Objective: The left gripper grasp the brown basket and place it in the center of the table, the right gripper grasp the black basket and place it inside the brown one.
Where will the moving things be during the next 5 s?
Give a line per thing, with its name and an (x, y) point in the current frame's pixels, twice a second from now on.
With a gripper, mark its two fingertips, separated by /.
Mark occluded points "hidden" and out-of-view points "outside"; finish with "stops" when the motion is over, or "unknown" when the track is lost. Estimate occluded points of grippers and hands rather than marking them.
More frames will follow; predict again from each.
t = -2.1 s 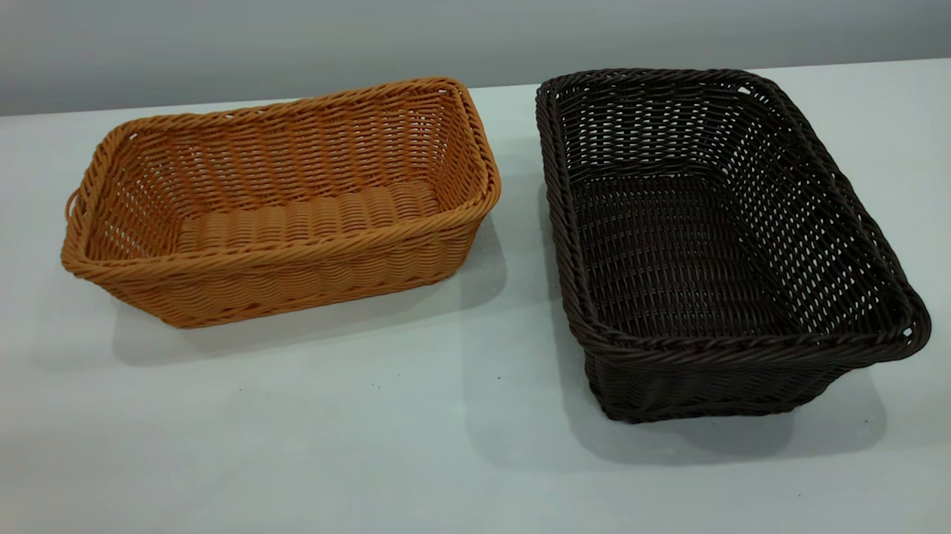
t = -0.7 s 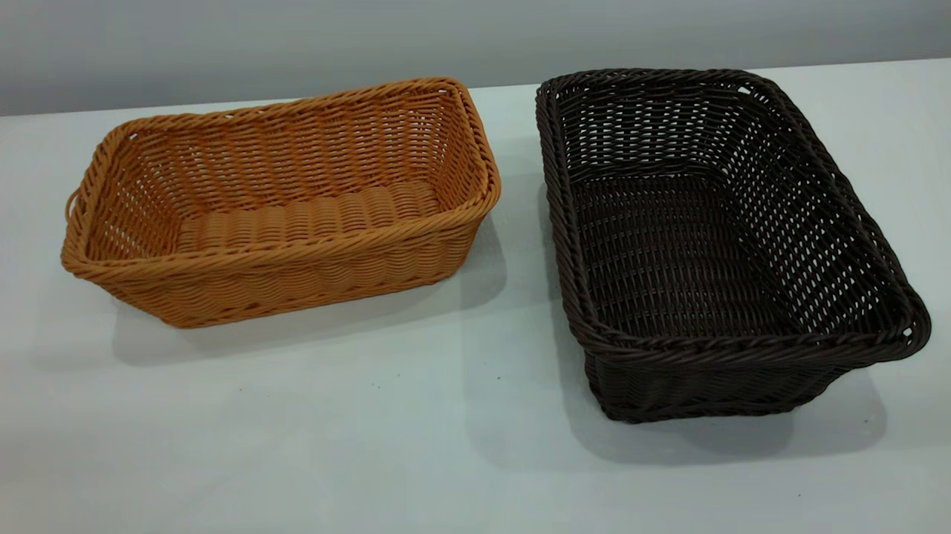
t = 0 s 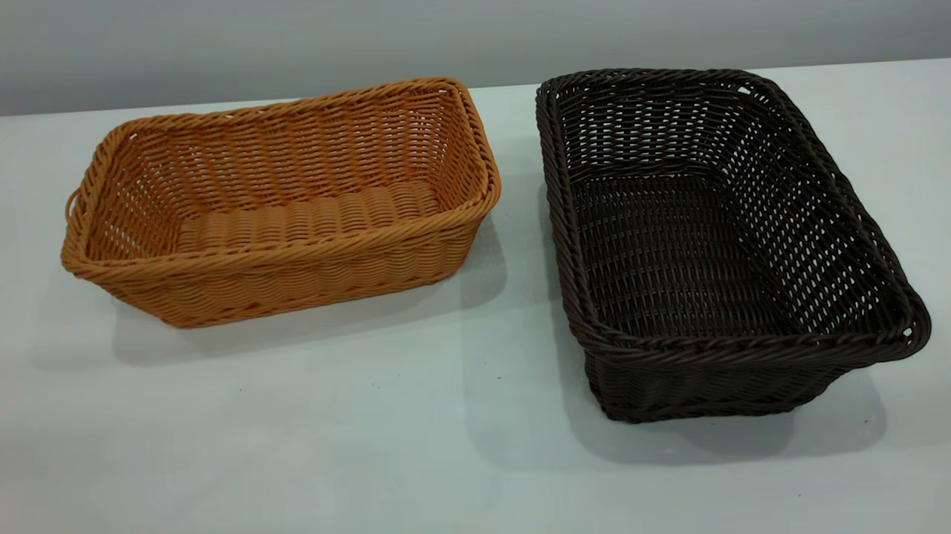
robot's left gripper: outside outside outside outside (46, 52)/(70, 108) (187, 104)/(207, 159) (223, 116)/(241, 172) (228, 107)/(246, 159) (229, 104)/(247, 156) (231, 96)/(250, 147) (232, 95)/(251, 145)
robot's right gripper: outside outside outside outside outside outside outside outside (840, 202)/(870, 281) (763, 343)/(801, 411) (706, 298)/(737, 358)

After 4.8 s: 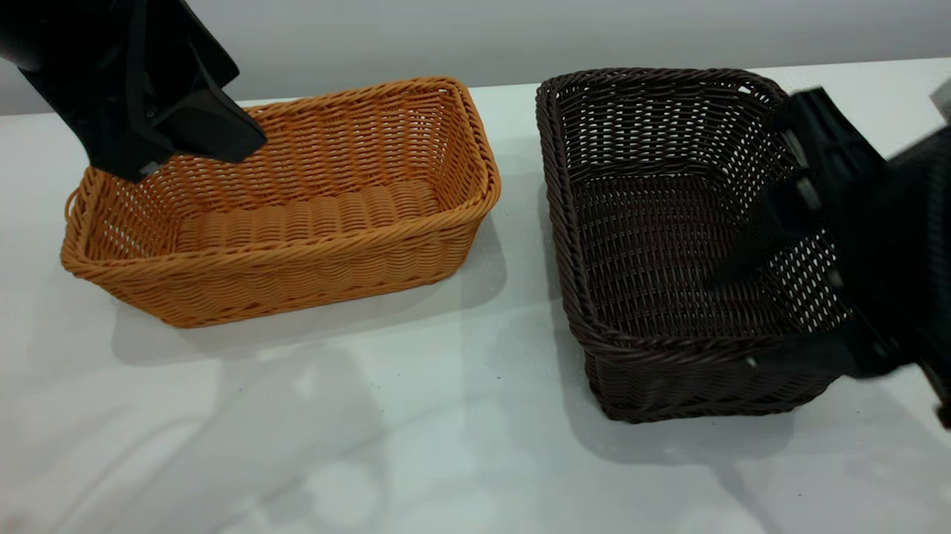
black wicker basket: (713, 245) (707, 240) (705, 238) (703, 239) (693, 236) (684, 232) (685, 218) (678, 175) (677, 160) (652, 107) (652, 39)
robot's left gripper: (232, 94)/(251, 145) (232, 94)/(252, 144) (232, 93)/(252, 143) (233, 93)/(252, 143) (231, 94)/(251, 144) (232, 94)/(251, 141) (230, 169)/(242, 211) (242, 212)/(251, 251) (259, 222)/(268, 260) (296, 227)/(304, 262) (315, 269)/(321, 296)
robot's right gripper: (717, 294)/(751, 355) (713, 294)/(743, 353) (705, 302)/(736, 361) (732, 338)/(759, 395) (766, 361)/(794, 414) (717, 350)/(733, 380) (734, 329)/(751, 357) (737, 271)/(757, 299) (736, 270)/(758, 297) (713, 229)/(734, 255) (727, 129)/(747, 156)

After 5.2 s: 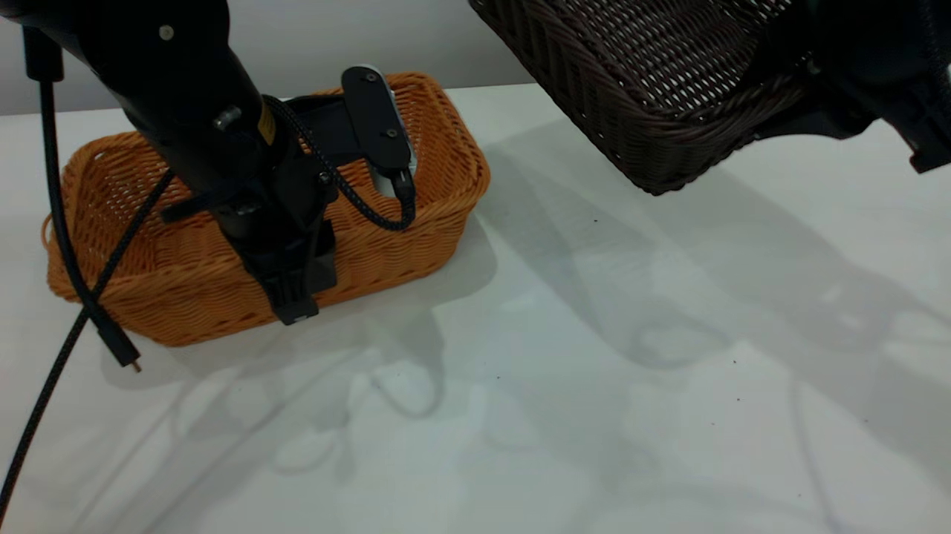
brown wicker basket: (270, 212) (336, 232) (449, 274) (449, 279) (449, 283) (449, 283) (449, 283) (449, 283) (449, 283) (456, 286) (470, 293)
black wicker basket: (657, 18) (657, 6) (661, 0) (661, 0) (661, 0) (591, 20) (504, 85) (418, 150) (414, 185) (444, 208) (459, 225)
robot's left gripper: (321, 276)/(324, 286) (377, 309)/(378, 320) (476, 369)/(476, 382) (476, 376)/(476, 392) (478, 310)/(478, 377) (503, 26)/(525, 114) outside stops
robot's right gripper: (737, 106)/(758, 132) (744, 85)/(765, 111) (738, 54)/(758, 81) (738, 54)/(759, 80) (740, 54)/(760, 80) (709, 47)/(733, 70) (681, 50)/(708, 66) (623, 164)/(649, 176) (617, 202)/(643, 209) (626, 233)/(651, 238) (628, 229)/(653, 233)

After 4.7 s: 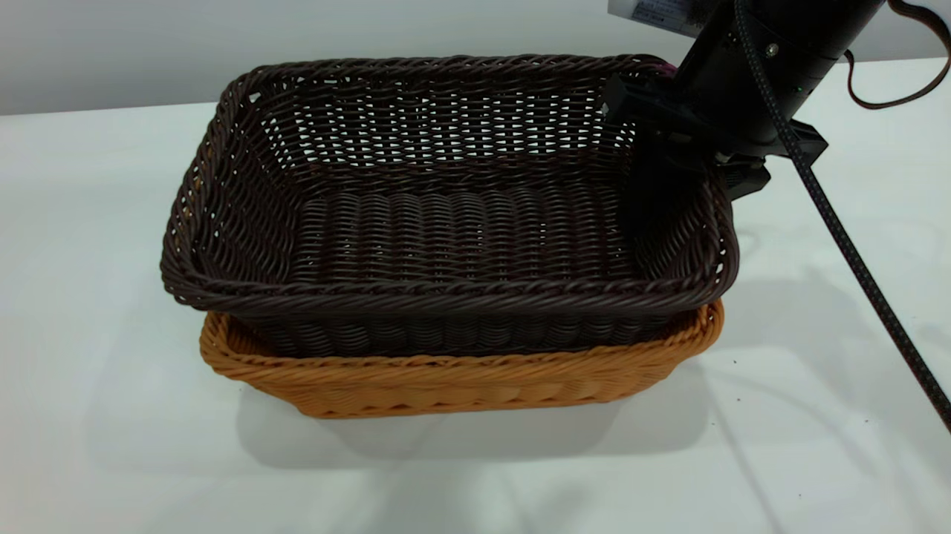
brown wicker basket: (462, 288) (476, 297) (480, 299) (493, 298) stops
black wicker basket: (453, 220) (464, 229) (465, 231) (488, 240) stops
robot's right gripper: (626, 223)/(651, 228) (640, 237)/(665, 240) (639, 236)/(667, 237) (632, 224)/(687, 226) (644, 167)/(699, 166) outside outside outside stops

